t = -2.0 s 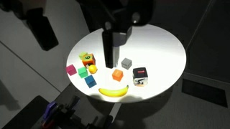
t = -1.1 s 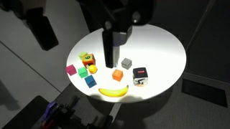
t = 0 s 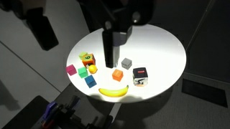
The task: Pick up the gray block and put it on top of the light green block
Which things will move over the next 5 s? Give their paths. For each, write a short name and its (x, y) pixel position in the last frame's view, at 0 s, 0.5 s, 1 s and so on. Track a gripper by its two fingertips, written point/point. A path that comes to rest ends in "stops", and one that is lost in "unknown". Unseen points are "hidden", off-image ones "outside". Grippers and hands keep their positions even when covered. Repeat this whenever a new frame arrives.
gripper: (111, 65)/(53, 50) (111, 66)/(55, 51) (121, 53)/(70, 44) (125, 40)/(83, 39) (134, 36)/(103, 38) (141, 38)/(116, 40) (138, 32)/(116, 33) (135, 31)/(115, 31) (135, 31)/(115, 31) (133, 31)/(114, 31) (124, 31)/(106, 31)

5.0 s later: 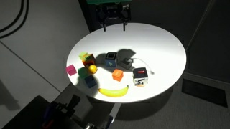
gripper: (124, 31)/(106, 31) (127, 37)/(111, 36) (126, 43)/(111, 42) (126, 48)/(112, 46) (129, 54)/(115, 51) (131, 59)/(118, 56) (134, 59)/(121, 56) (132, 59)/(120, 56) (130, 59)/(119, 56) stops

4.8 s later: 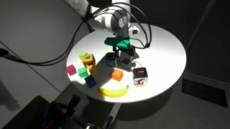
gray block: (126, 63) (126, 63) (126, 63) (126, 63) (126, 63) (126, 61) (126, 59) (126, 56) (124, 58) stops
gripper: (130, 60)/(119, 57) (130, 61)/(119, 58) (131, 62)/(120, 59) (132, 63)/(121, 60) (131, 64)/(124, 62) (131, 63)/(125, 61) (132, 58)/(126, 56) (131, 57)/(124, 56) (129, 58)/(121, 57) stops

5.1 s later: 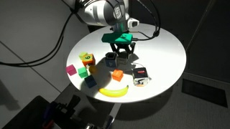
gray block: (123, 58) (119, 56) (113, 51) (107, 48) (101, 47) (100, 47) (99, 47) (94, 47) (87, 47) (82, 46) (78, 47)
gripper: (128, 58)/(120, 57) (126, 57)/(118, 56) (118, 51)/(111, 50) (112, 48)/(105, 47) (106, 47)/(99, 46) (105, 47)/(99, 46) (105, 47)/(98, 47) (99, 47)/(93, 46) (91, 46)/(85, 46) (86, 45)/(79, 45) (83, 46)/(76, 47)

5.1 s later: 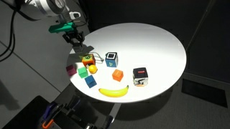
gray block: (78, 48) (77, 50) (77, 49) (78, 50) (80, 51) (80, 51) stops
gripper: (83, 47)/(76, 47) (82, 49)/(76, 50) (81, 48)/(75, 48) (82, 48)/(76, 48) (83, 49)/(78, 49) (84, 50)/(78, 50) (84, 51)/(79, 51) (86, 50)/(77, 50) (85, 48)/(76, 48) (85, 44)/(76, 44) (85, 41)/(75, 41)

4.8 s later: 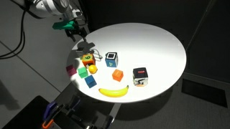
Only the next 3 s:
gripper: (85, 42)/(76, 42) (84, 40)/(73, 41) (81, 41)/(70, 42) (75, 43)/(62, 43) (72, 39)/(59, 39) (72, 32)/(59, 32) (71, 26)/(58, 26)

